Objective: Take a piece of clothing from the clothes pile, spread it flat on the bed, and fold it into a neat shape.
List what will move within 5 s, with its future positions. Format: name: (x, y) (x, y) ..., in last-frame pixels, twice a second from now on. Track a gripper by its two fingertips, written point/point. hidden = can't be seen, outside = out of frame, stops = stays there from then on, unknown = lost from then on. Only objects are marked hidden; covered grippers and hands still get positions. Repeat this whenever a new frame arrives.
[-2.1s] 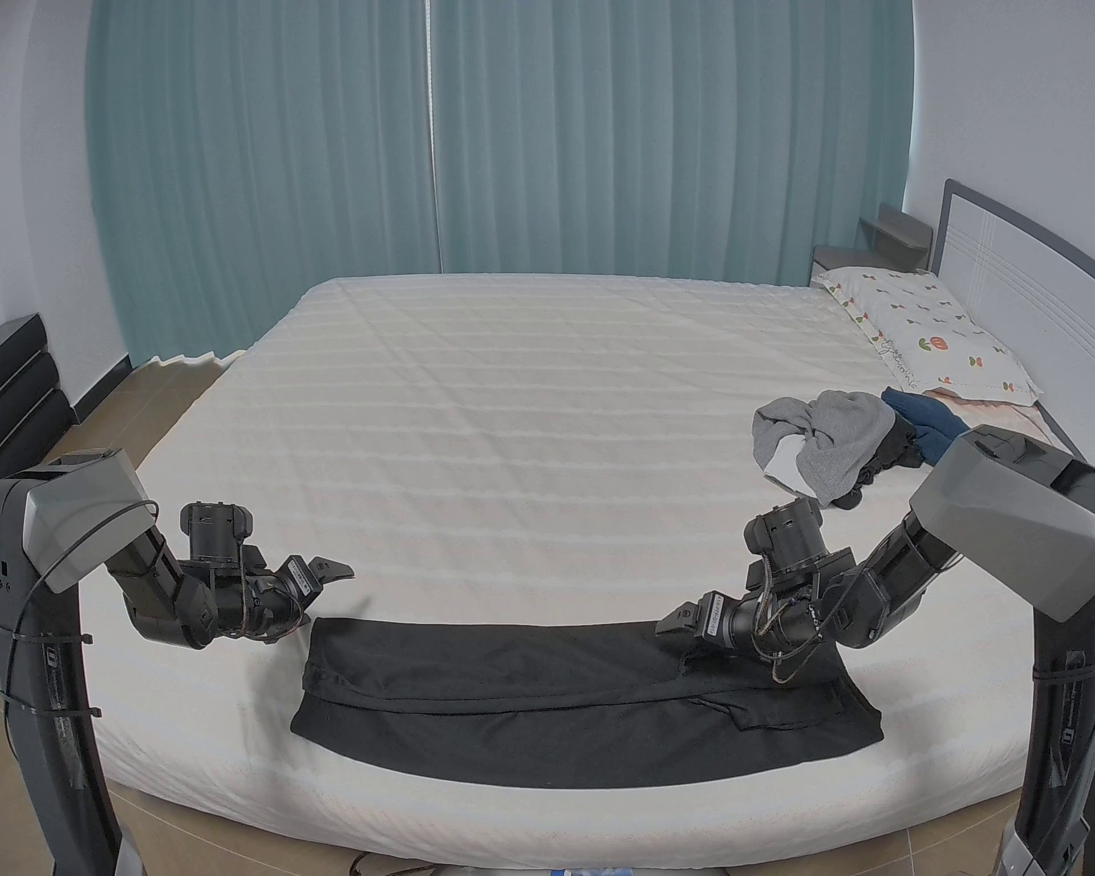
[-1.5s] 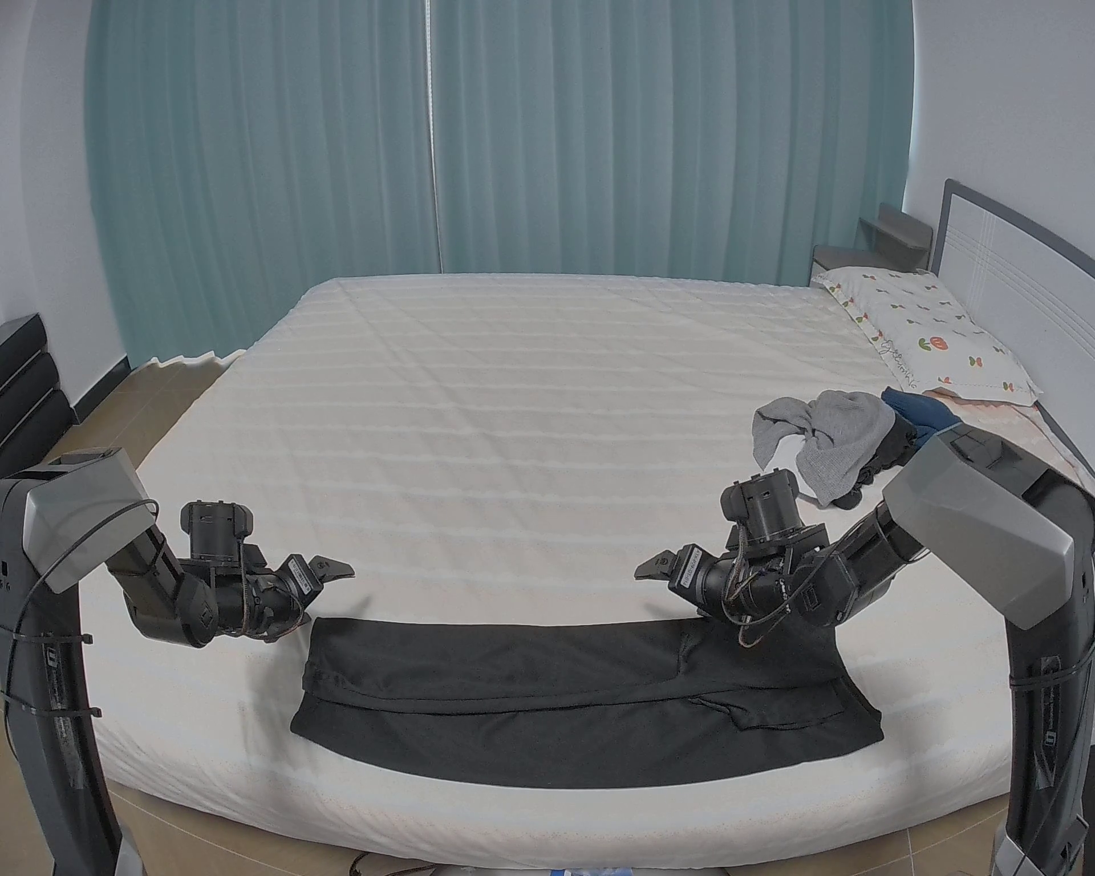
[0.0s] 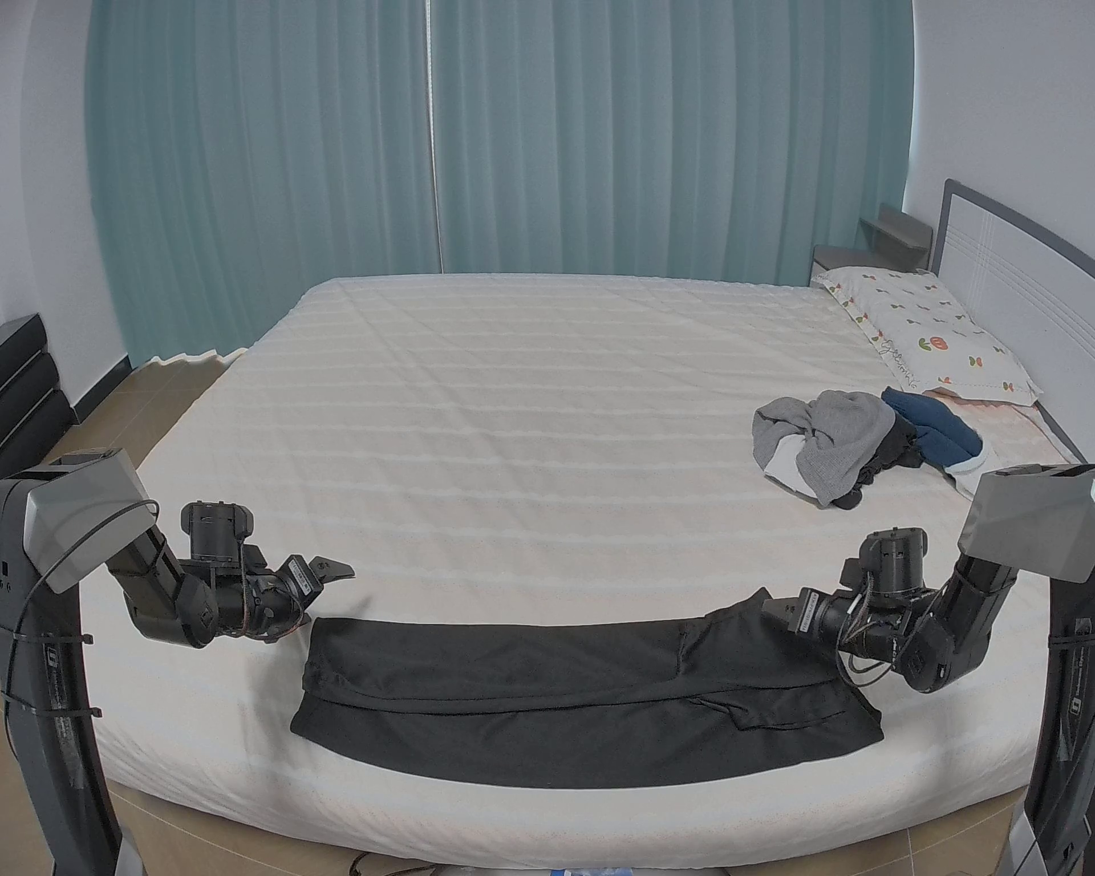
black garment: (592, 698) (592, 698) (593, 698) (595, 698) (595, 698) (594, 686) (593, 676) stops
robot's right gripper: (767, 597)/(803, 609) (753, 589)/(806, 610) (781, 607)/(784, 608) (796, 605)/(799, 607) (777, 575)/(824, 606) (779, 634)/(818, 687) (769, 638)/(806, 696) (767, 642)/(797, 688) (785, 680)/(787, 683) (791, 699)/(794, 702) (777, 687)/(828, 725)

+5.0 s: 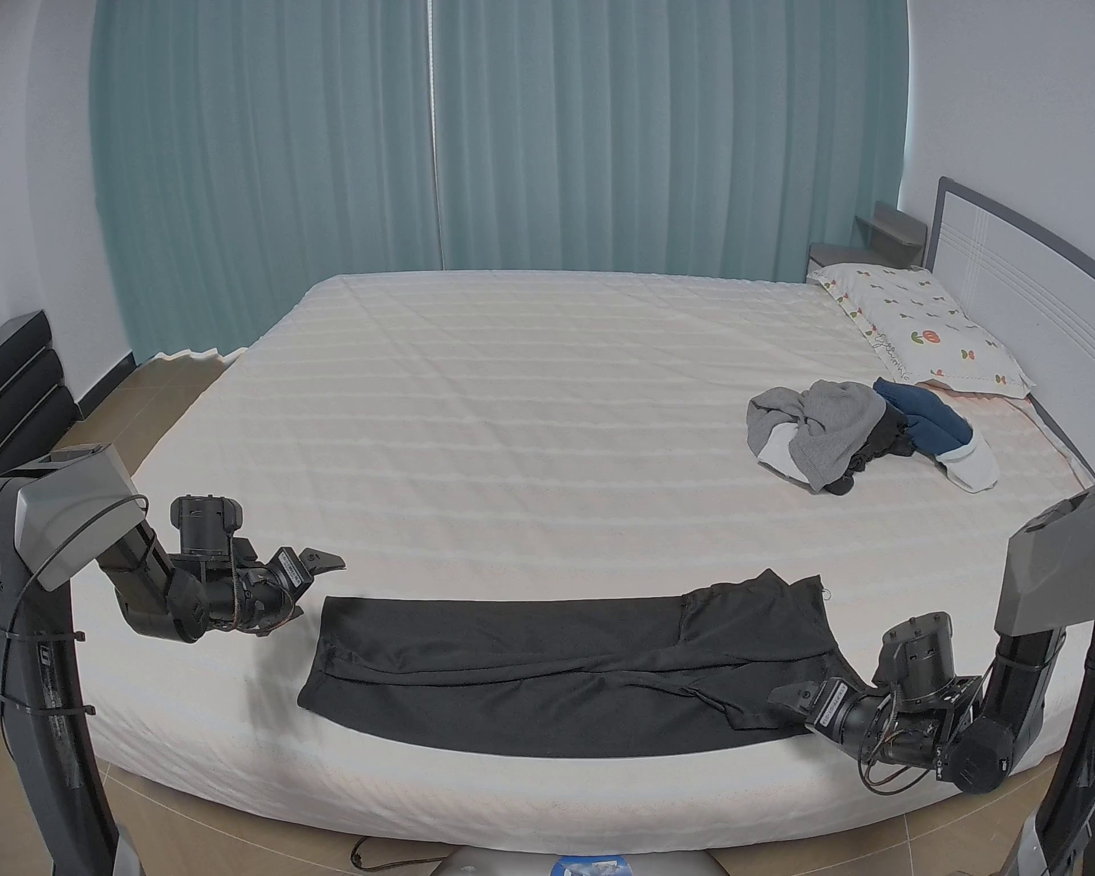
robot's left gripper: (300, 610)/(341, 565) (301, 610)/(341, 565) (301, 611)/(342, 566) (302, 616)/(346, 572) (298, 652)/(364, 621) (309, 666)/(377, 635) (333, 656)/(346, 649) (327, 640)/(331, 638) (316, 645)/(367, 613) (315, 654)/(376, 619) (344, 642)/(348, 640)
robot's right gripper: (777, 687)/(828, 725) (784, 629)/(831, 671) (762, 654)/(810, 693) (788, 639)/(821, 687) (792, 651)/(822, 701) (790, 653)/(821, 704) (791, 654)/(822, 704) (798, 638)/(828, 690) (795, 645)/(825, 697) stops

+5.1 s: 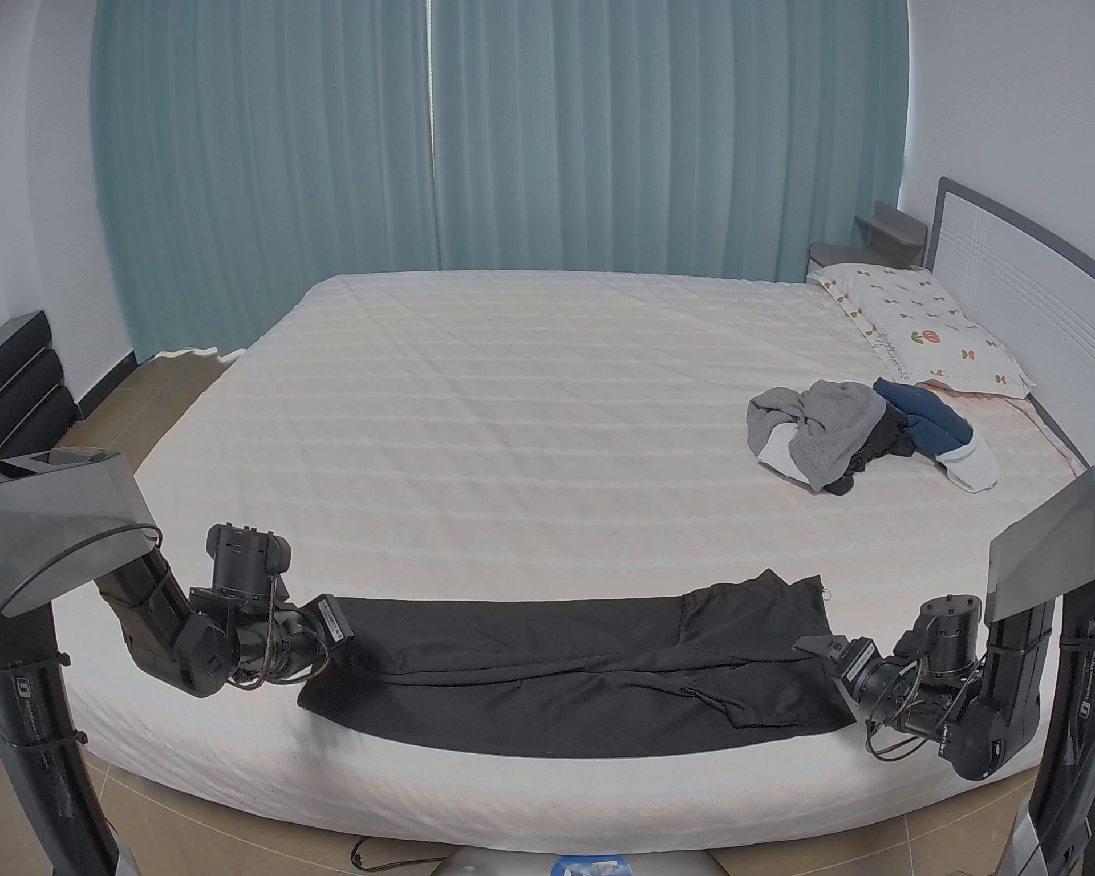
black garment: (594, 672) (591, 671) (588, 668) (587, 667) (582, 661) (578, 654) (585, 660) (591, 667) stops
robot's left gripper: (343, 636)/(346, 634) (334, 581)/(337, 579) (332, 560)/(334, 557) (331, 560)/(333, 558) (331, 536)/(333, 534) (321, 486)/(322, 483) (325, 570)/(327, 567) (325, 624)/(328, 623) (300, 645)/(351, 621) (295, 630)/(341, 595) (298, 629)/(353, 607)
robot's right gripper: (801, 638)/(832, 689) (796, 598)/(826, 650) (780, 599)/(815, 651) (774, 596)/(802, 636) (796, 591)/(797, 594) (792, 527)/(794, 530) (799, 597)/(802, 599) (801, 631)/(803, 634) (794, 616)/(820, 643) (835, 577)/(855, 636) (833, 592)/(850, 652)

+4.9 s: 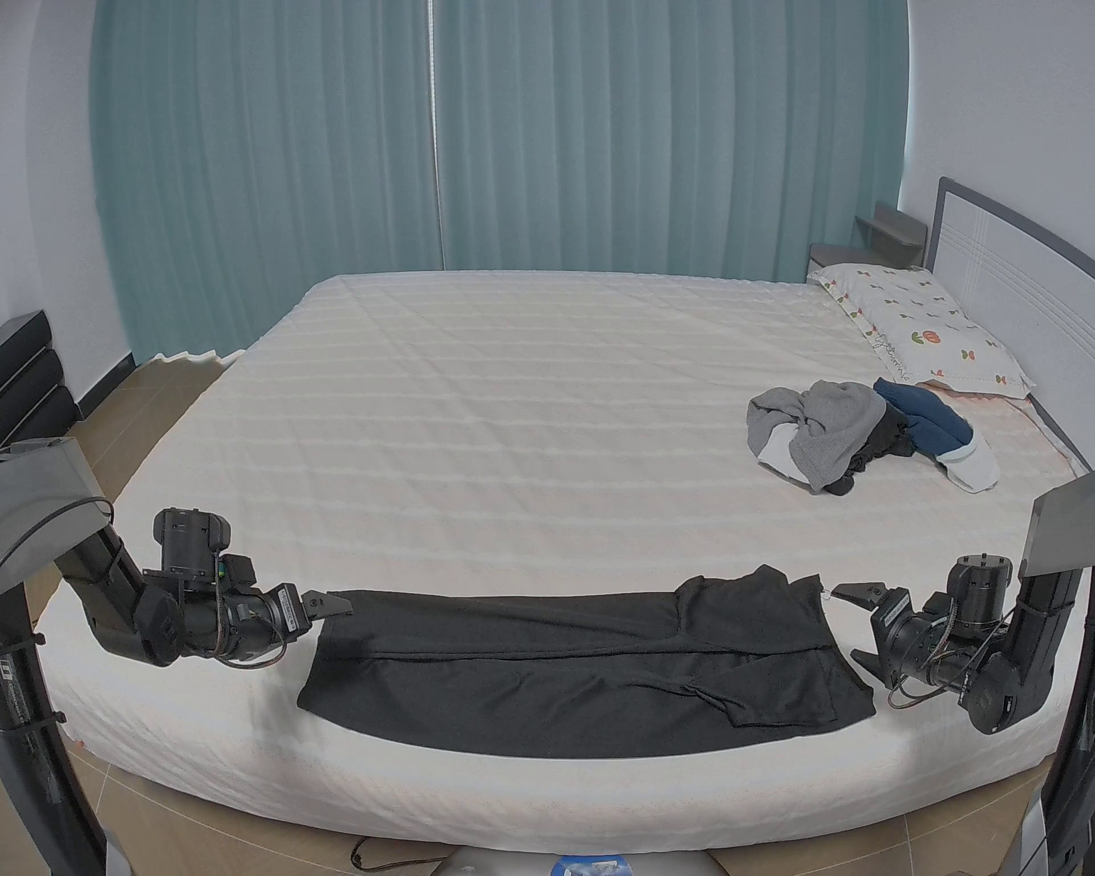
black garment: (592, 667) (592, 667) (592, 667) (592, 667) (592, 667) (591, 660) (589, 651) (571, 646) (529, 648) (479, 647) (436, 652)
robot's left gripper: (294, 636)/(348, 609) (317, 632)/(374, 622) (318, 652)/(377, 650) (342, 651)/(351, 651) (342, 640)/(346, 640) (344, 623)/(348, 623) (367, 603)/(371, 602) (387, 598)/(391, 597) (396, 596)/(400, 594) (449, 593)/(454, 592) (504, 590)/(510, 588)
robot's right gripper: (838, 585)/(855, 645) (819, 611)/(839, 667) (817, 618)/(837, 674) stops

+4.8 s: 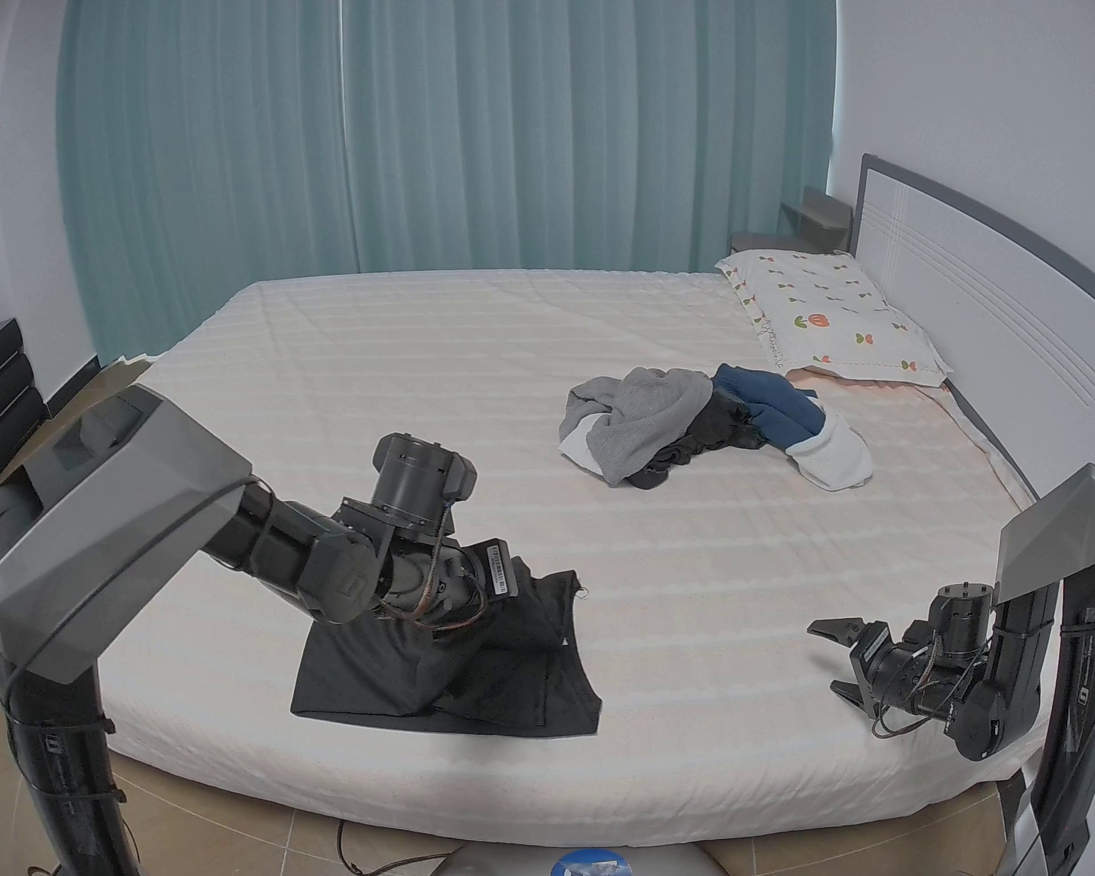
black garment: (447, 647) (419, 660) (421, 664) (425, 648) (429, 633) (481, 633) (556, 635) (599, 640) (626, 645) stops
robot's left gripper: (492, 585)/(497, 584) (501, 620)/(525, 614) (459, 641)/(541, 611) (394, 640)/(454, 583) (348, 629)/(392, 563) (338, 628)/(377, 560) (337, 622)/(372, 554) (337, 627)/(374, 562) stops
robot's right gripper: (815, 620)/(836, 676) (815, 621)/(836, 676) (815, 622)/(836, 678) (815, 622)/(836, 678) (815, 622)/(842, 673) (768, 619)/(811, 661) (689, 589)/(750, 625) (670, 570)/(741, 601) (664, 585)/(737, 609) (724, 633)/(728, 634) (752, 660)/(755, 661)

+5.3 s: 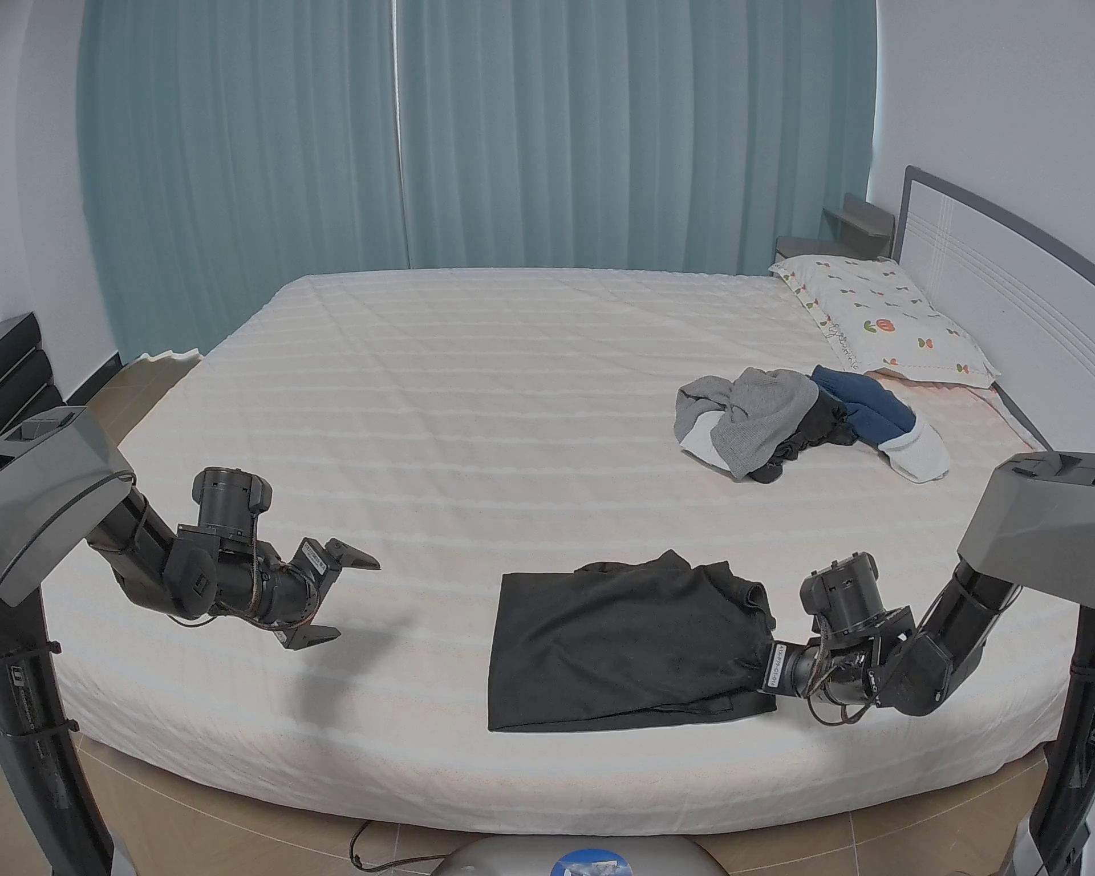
black garment: (628, 645) (630, 645) (634, 659) (636, 673) stops
robot's left gripper: (338, 632)/(376, 567) (338, 631)/(376, 567) (334, 629)/(372, 564) (336, 631)/(374, 567) (343, 630)/(384, 567) (429, 610)/(483, 556) (475, 615)/(534, 570) (504, 623)/(549, 593) (511, 605)/(515, 603) (502, 606)/(506, 604) (501, 608)/(505, 606)
robot's right gripper: (771, 665)/(775, 666) (763, 649)/(829, 663) (758, 559)/(806, 600) (741, 566)/(775, 602) (774, 584)/(776, 586) (767, 581)/(769, 583) (758, 590)/(760, 592) (757, 589)/(759, 592) (758, 587)/(760, 590) (759, 575)/(761, 578) (756, 575)/(757, 578)

